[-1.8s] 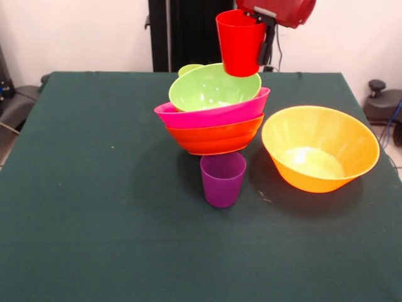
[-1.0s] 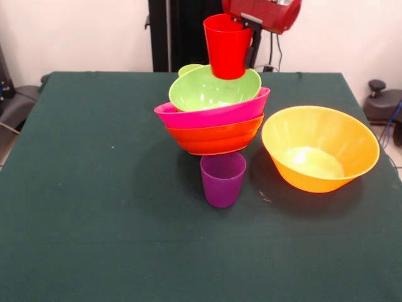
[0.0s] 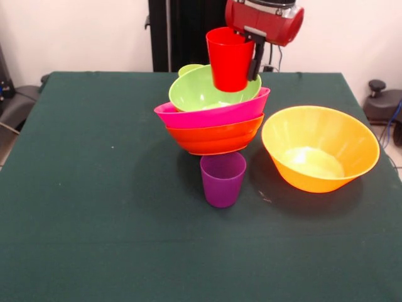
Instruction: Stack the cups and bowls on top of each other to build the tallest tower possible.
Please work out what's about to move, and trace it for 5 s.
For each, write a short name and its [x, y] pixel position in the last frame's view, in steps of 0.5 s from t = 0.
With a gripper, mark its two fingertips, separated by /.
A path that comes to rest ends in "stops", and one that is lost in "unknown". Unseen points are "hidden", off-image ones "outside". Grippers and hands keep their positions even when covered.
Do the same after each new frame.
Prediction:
red cup: [231, 59] [229, 64] [226, 66] [223, 66] [221, 69] [215, 72] [214, 76] [214, 80] [215, 82] [217, 84] [218, 88]
gripper: [247, 78]/[247, 78] [247, 86]/[247, 86] [242, 84]/[242, 84] [240, 84]/[240, 84] [238, 87]/[238, 87] [231, 92]/[231, 92] [230, 95]/[230, 95] [230, 98]/[230, 98] [231, 100]/[231, 100] [232, 100]/[232, 100] [235, 108]/[235, 108]

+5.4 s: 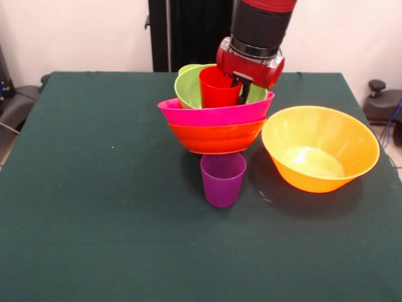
red cup: [220, 94] [219, 94] [221, 93] [222, 93] [212, 92] [201, 94] [106, 150] hidden hidden hidden hidden
green bowl: [220, 94] [219, 94] [220, 94] [221, 94] [214, 95] [203, 96] [102, 143] [44, 138] [89, 129] [73, 141] [74, 142]
large pink bowl: [216, 114] [215, 114] [216, 114] [217, 115] [212, 115] [203, 117] [149, 144] [151, 158] stops
ribbed orange bowl: [217, 130] [217, 130] [217, 130] [217, 130] [213, 131] [206, 133] [164, 154] [166, 167] stops
small red-orange bowl: [215, 112] [214, 112] [214, 111] [214, 109] [209, 112] [202, 115] [123, 159] [67, 223] [75, 239] [72, 238] [70, 239]
small blue bowl: hidden hidden hidden hidden hidden hidden hidden [71, 172] [49, 186] [20, 210] [21, 208]
green bowl: hidden hidden hidden hidden hidden hidden [183, 119] [193, 109] stops
light green cup: [195, 84] [195, 84] [195, 84] [195, 84] [195, 84] [195, 84] [195, 81] [198, 68] stops
gripper: [236, 112]/[236, 112] [235, 111]/[235, 111] [244, 117]/[224, 108] [243, 117]/[223, 108] [244, 110]/[223, 101] [246, 87]/[224, 78] [249, 78]/[226, 69] [250, 78]/[227, 69] [252, 80]/[229, 72] [252, 93]/[230, 85] [246, 130]/[225, 122]

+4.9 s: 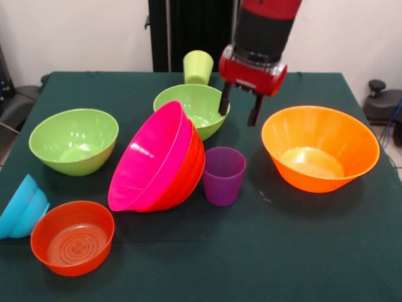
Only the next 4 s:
large pink bowl: [151, 158] [139, 164] [145, 184] [146, 186] [152, 185] [170, 183] [182, 182] stops
ribbed orange bowl: [166, 166] [155, 172] [151, 185] [151, 187] [157, 188] [173, 192] [182, 196] stops
small red-orange bowl: [72, 238] [62, 245] [53, 253] stops
small blue bowl: [20, 209] [23, 204] [25, 201] stops
purple cup: [223, 176] [219, 178] [221, 178] [227, 178] [243, 184] [268, 202] [268, 204] [269, 189] [269, 179]
large yellow-orange bowl: [320, 148] [320, 148] [320, 148] [320, 148] [320, 148] [324, 147] [334, 142] [349, 133] [353, 131]
gripper: [249, 122]/[228, 114] [213, 160]/[193, 151] [178, 178]/[159, 169] [185, 181]/[165, 172] [204, 180]/[183, 172] [250, 173]/[227, 166] [294, 165]/[271, 159] [326, 157]/[302, 151] [326, 159]/[301, 153]

